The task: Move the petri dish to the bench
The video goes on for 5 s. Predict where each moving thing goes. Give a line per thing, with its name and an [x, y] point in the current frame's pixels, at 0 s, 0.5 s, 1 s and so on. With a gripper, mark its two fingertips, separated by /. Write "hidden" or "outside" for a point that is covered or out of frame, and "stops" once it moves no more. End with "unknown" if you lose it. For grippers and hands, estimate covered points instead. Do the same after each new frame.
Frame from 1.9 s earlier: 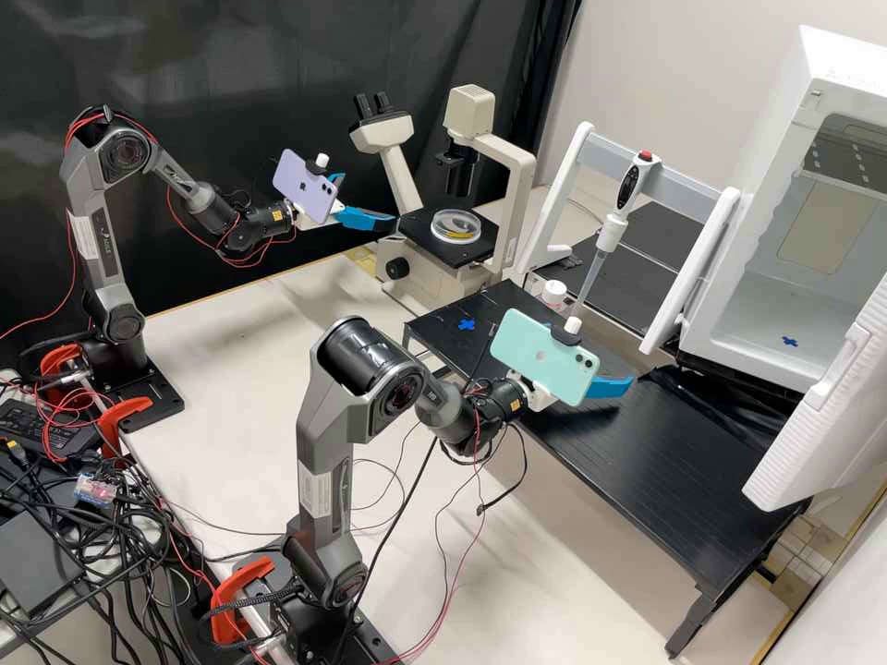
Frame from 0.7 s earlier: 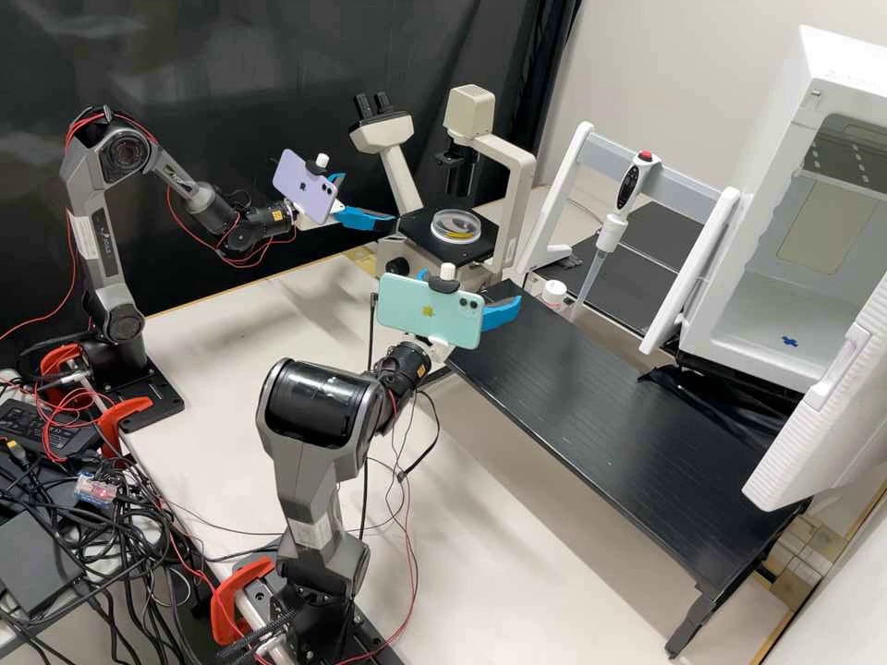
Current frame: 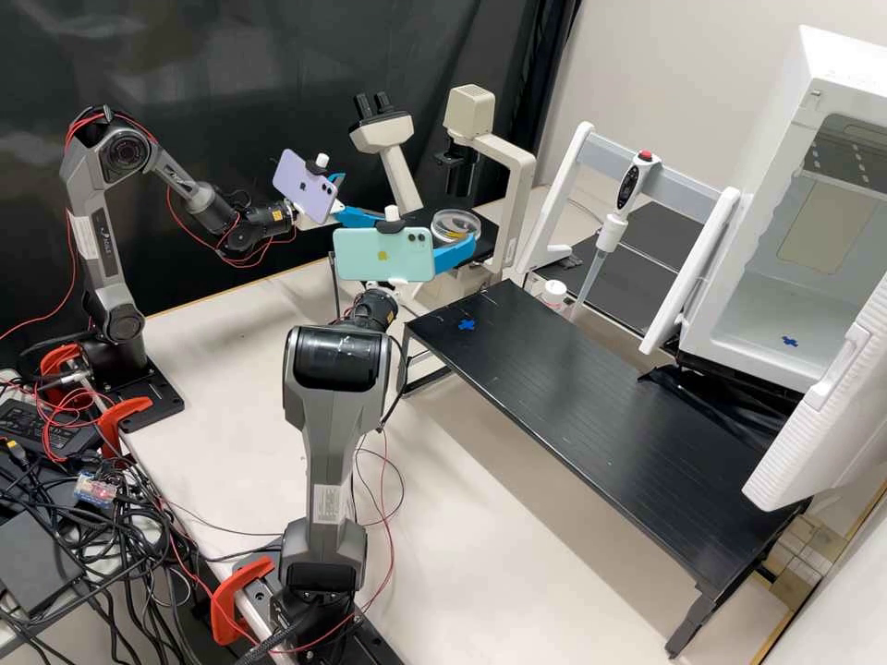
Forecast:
robot's right gripper: [479, 242]/[387, 234] [463, 231]/[376, 225] [476, 227]/[392, 214] [473, 226]/[391, 206] [481, 236]/[401, 214] [495, 237]/[416, 217] [491, 235]/[412, 217] [470, 240]/[431, 230] [469, 243]/[431, 231] [472, 249]/[434, 237] [473, 251]/[435, 238]

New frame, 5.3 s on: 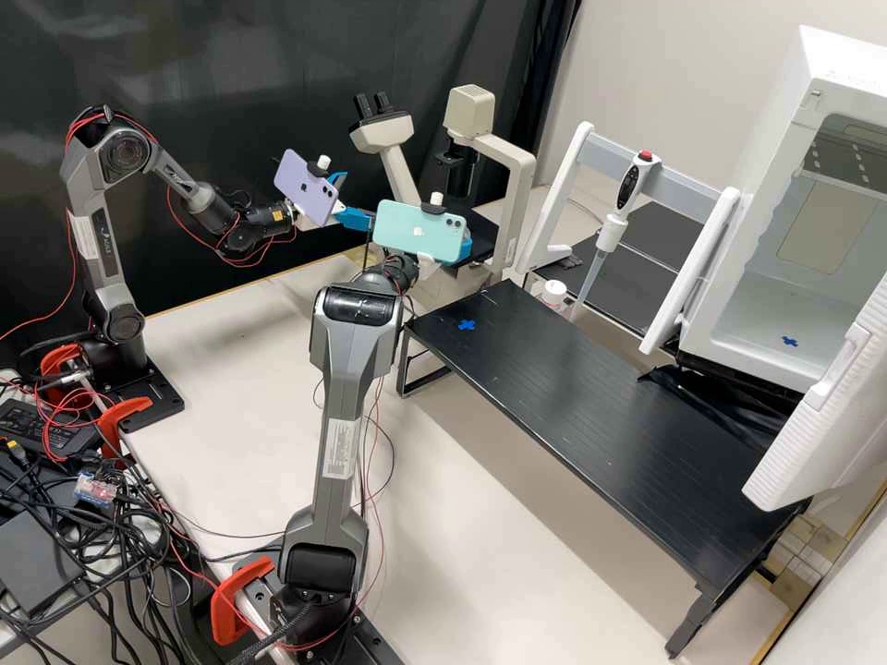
clear petri dish: [443, 233] [437, 269] [465, 311] [473, 323] stops
robot's right gripper: [466, 250]/[426, 238] [458, 273]/[415, 262] [495, 326]/[451, 305] [516, 349]/[429, 308] [516, 344]/[428, 304] [496, 306]/[398, 269] [485, 308]/[386, 274] [491, 320]/[398, 291] stops

